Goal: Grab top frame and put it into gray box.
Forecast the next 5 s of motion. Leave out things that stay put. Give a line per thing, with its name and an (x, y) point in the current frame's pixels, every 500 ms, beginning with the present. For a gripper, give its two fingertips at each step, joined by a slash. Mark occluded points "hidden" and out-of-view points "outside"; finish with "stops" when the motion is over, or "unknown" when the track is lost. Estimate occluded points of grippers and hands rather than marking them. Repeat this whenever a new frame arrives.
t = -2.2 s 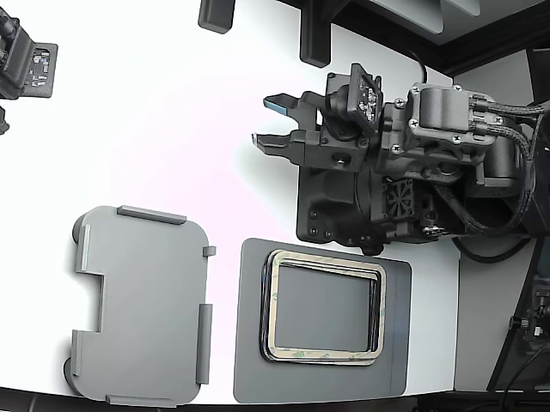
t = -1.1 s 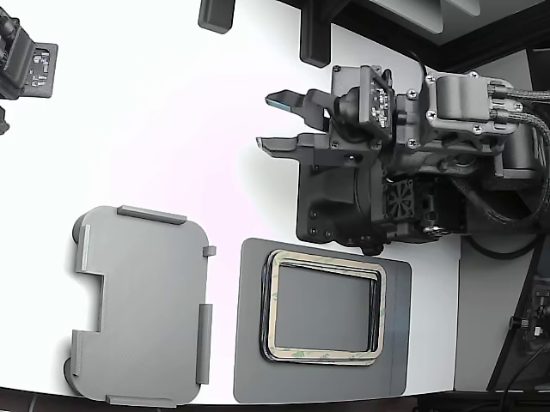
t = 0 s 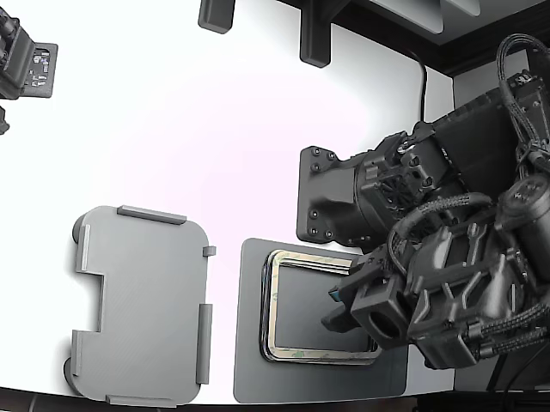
rectangular frame with beige adhesive backing: (327, 306) (327, 306) (327, 306) (327, 306) (327, 306) (327, 306) (327, 306) (327, 306) (330, 304) (336, 314) (317, 337)
right gripper: (323, 322)/(330, 294) (343, 325)/(346, 324) (364, 327)/(363, 355) (360, 335)/(357, 364) (352, 342)/(350, 365) (347, 346)/(348, 368) (347, 346)/(346, 368) (346, 347)/(344, 366) (345, 347)/(344, 362) (349, 365)/(347, 377) (312, 381)/(313, 389)

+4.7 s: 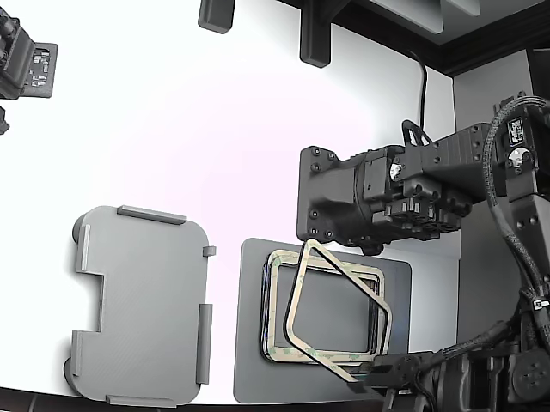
rectangular frame with beige adhesive backing: (339, 318) (302, 349) (212, 379) (170, 339) (138, 308) (144, 310) (147, 309) (149, 308) (150, 307) (149, 304) (148, 303)
right gripper: (351, 373)/(349, 385) (286, 386)/(290, 391) (223, 297)/(222, 312) (203, 283)/(205, 294) (188, 275)/(192, 283) (194, 282)/(198, 289) (197, 282)/(200, 289) stops

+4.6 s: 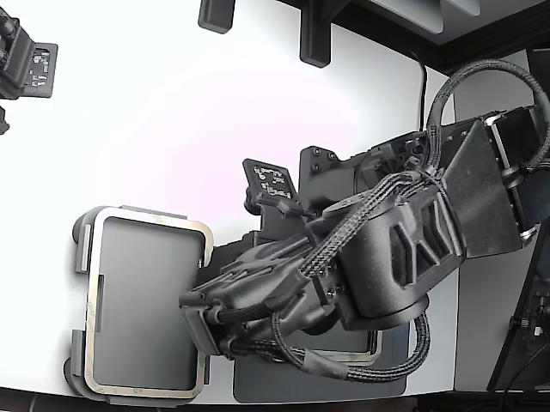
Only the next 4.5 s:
right gripper: (199, 277)/(203, 285) (198, 278)/(202, 285) (197, 278)/(200, 286) (195, 278)/(199, 286) (193, 277)/(198, 287) (191, 276)/(199, 289) (149, 259)/(168, 270) (170, 173)/(189, 142) (223, 154)/(237, 118) (254, 142)/(266, 104)

